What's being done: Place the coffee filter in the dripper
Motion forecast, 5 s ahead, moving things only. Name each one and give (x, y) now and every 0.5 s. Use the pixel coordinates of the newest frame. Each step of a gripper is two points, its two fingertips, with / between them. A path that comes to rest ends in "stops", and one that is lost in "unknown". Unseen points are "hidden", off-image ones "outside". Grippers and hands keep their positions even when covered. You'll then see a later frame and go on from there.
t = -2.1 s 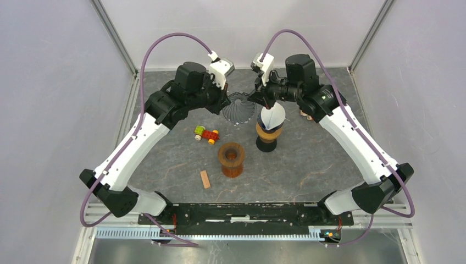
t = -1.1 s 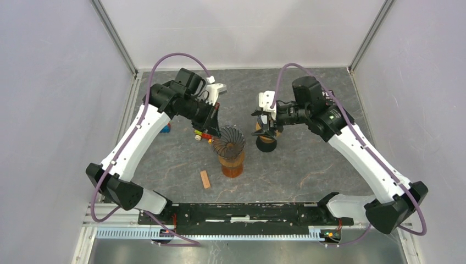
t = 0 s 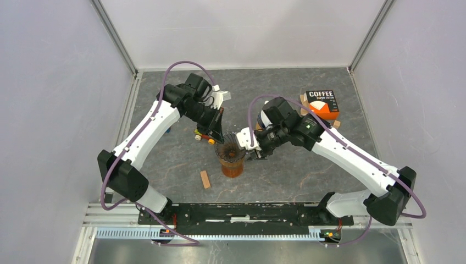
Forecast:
robot's left gripper: (223, 142)/(223, 142) (223, 142)/(223, 142) (222, 143)/(222, 143) (223, 144)/(223, 144) (223, 144)/(223, 144) (224, 144)/(224, 144) (224, 143)/(224, 143) (224, 142)/(224, 142) (224, 142)/(224, 142) (219, 143)/(224, 147) (216, 135)/(225, 142)
robot's right gripper: (245, 160)/(241, 150) (242, 158)/(240, 153) (241, 157)/(240, 154) (242, 158)/(241, 156) (241, 159)/(240, 158) (240, 159)/(240, 159) (240, 159)/(240, 159) (239, 160)/(239, 160) (239, 159)/(239, 158) (244, 163)/(240, 151) (246, 158)/(242, 141)

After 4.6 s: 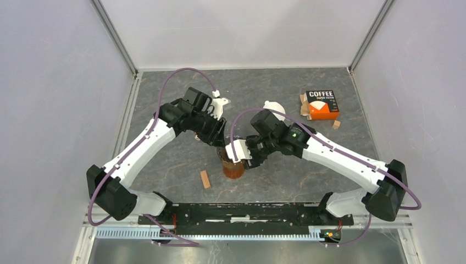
robot's left gripper: (218, 141)/(224, 145) (215, 129)/(226, 138) (210, 100)/(226, 111) (212, 97)/(228, 108) (214, 96)/(229, 108) stops
robot's right gripper: (246, 164)/(241, 150) (254, 147)/(252, 129) (309, 92)/(322, 83) (300, 104)/(306, 98) (299, 106)/(304, 100) (300, 108)/(304, 102) (302, 111)/(306, 106) (304, 110)/(305, 108) (304, 108)/(304, 108) (297, 103)/(297, 103) (296, 97)/(296, 97)

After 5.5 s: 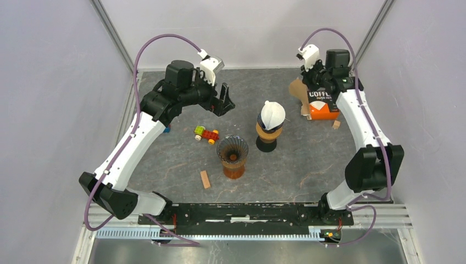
brown paper coffee filter: (299, 90) (297, 87) (291, 91) (285, 99) (285, 101) (271, 105) (257, 113) (258, 121) (259, 129) (260, 138) (260, 141)
robot's left gripper: (219, 94)/(235, 105) (233, 82)/(246, 95) (264, 78)/(271, 99) (280, 79)/(281, 98) (282, 95)/(282, 96) (265, 98)/(265, 98) (254, 110)/(254, 110) (254, 107)/(257, 121) (242, 117)/(242, 134) (250, 118)/(251, 133) (248, 121)/(248, 136)
robot's right gripper: (303, 80)/(303, 80) (305, 66)/(305, 66) (287, 78)/(287, 78) (283, 83)/(283, 83) (284, 84)/(284, 84) (282, 104)/(292, 78) (264, 127)/(263, 106) (260, 121)/(260, 121) (263, 142)/(263, 142) stops

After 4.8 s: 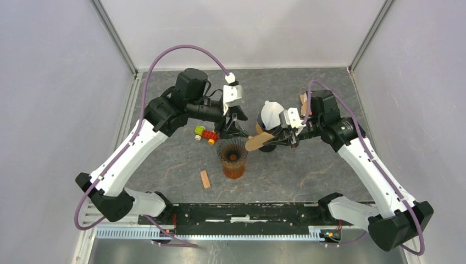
brown paper coffee filter: (260, 141) (260, 141) (260, 141) (259, 139) (259, 139) (259, 139) (259, 139) (259, 138) (258, 135) (257, 134) (252, 117)
robot's left gripper: (248, 120)/(249, 135) (250, 122)/(250, 137) (252, 120)/(253, 135) (252, 120)/(252, 135) (251, 120)/(252, 135) (251, 119)/(252, 135) (251, 119)/(252, 135) (253, 120)/(253, 134) (255, 137)/(255, 142) (257, 135)/(257, 135) (256, 132)/(256, 132)
robot's right gripper: (263, 143)/(263, 143) (263, 142)/(263, 142) (263, 142)/(263, 142) (263, 140)/(263, 140) (263, 140)/(263, 140) (263, 140)/(263, 140) (263, 141)/(263, 141) (263, 141)/(263, 141) (261, 137)/(261, 137) (261, 137)/(261, 137) (261, 136)/(260, 126)

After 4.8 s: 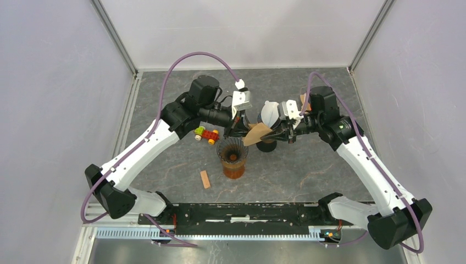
brown paper coffee filter: (257, 133) (243, 92) (241, 82) (243, 82) (244, 83) (247, 85) (249, 86) (252, 88) (254, 89) stops
robot's left gripper: (257, 136)/(257, 136) (243, 93)/(243, 93) (241, 83)/(241, 83) (242, 83)/(242, 83) (244, 85)/(244, 85) (246, 85)/(246, 85) (247, 84)/(247, 84) (251, 85)/(251, 85) (251, 87)/(251, 87) (249, 87)/(249, 87) (247, 84)/(248, 84)
robot's right gripper: (261, 137)/(261, 137) (261, 103)/(271, 82) (243, 93)/(257, 74) (242, 93)/(256, 75) (243, 92)/(256, 75) (248, 87)/(263, 72) (252, 84)/(266, 71) (253, 84)/(265, 73) (257, 82)/(261, 78) (261, 81)/(263, 80) (261, 83)/(262, 82)

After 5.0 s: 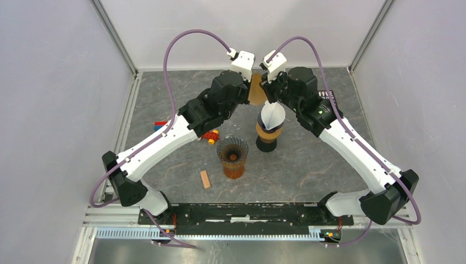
brown paper coffee filter: (257, 90) (258, 90) (258, 90) (261, 96) (261, 101) (260, 105) (255, 108) (257, 111) (254, 109) (261, 107) (265, 106)
robot's left gripper: (247, 83)/(247, 83) (249, 86)/(251, 86) (250, 86)/(252, 87) (248, 82)/(259, 88) (248, 80)/(260, 89) (252, 84)/(261, 96) (251, 89)/(259, 101) (254, 93)/(259, 107) (249, 87)/(256, 101) (251, 92)/(259, 107) (252, 86)/(262, 100)
robot's right gripper: (261, 83)/(262, 82) (261, 83)/(261, 83) (263, 82)/(263, 82) (260, 87)/(260, 87) (260, 89)/(260, 89) (257, 95)/(257, 95) (255, 101)/(255, 101) (256, 102)/(256, 102) (256, 103)/(256, 103) (260, 101)/(260, 101) (260, 100)/(260, 100)

